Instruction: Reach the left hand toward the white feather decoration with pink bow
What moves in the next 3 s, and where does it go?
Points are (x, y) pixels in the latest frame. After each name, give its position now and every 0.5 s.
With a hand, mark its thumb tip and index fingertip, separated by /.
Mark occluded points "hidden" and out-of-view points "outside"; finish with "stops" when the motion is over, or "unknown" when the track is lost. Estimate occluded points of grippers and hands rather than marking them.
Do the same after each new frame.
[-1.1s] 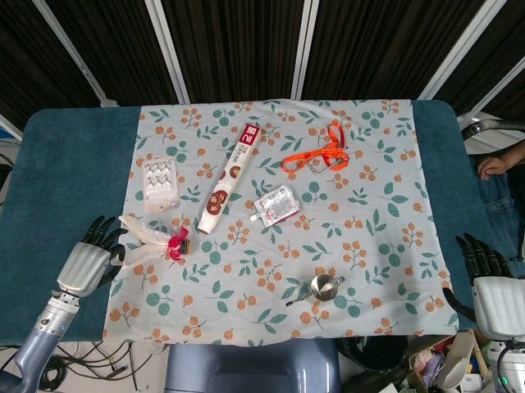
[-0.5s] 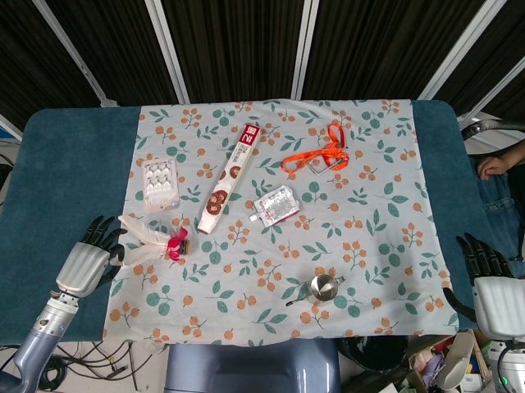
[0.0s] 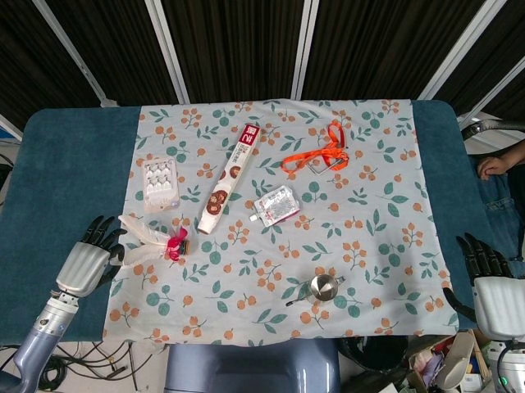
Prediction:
white feather shuttlecock with pink bow: (154, 243) (161, 240) (172, 237) (187, 241) (189, 249) stops
left robot hand: (120, 266)/(122, 259) (130, 261)/(133, 252) (154, 252)/(164, 238) (179, 256)/(198, 233) (170, 248)/(194, 209) (110, 239)/(121, 190) (29, 270)/(18, 214)

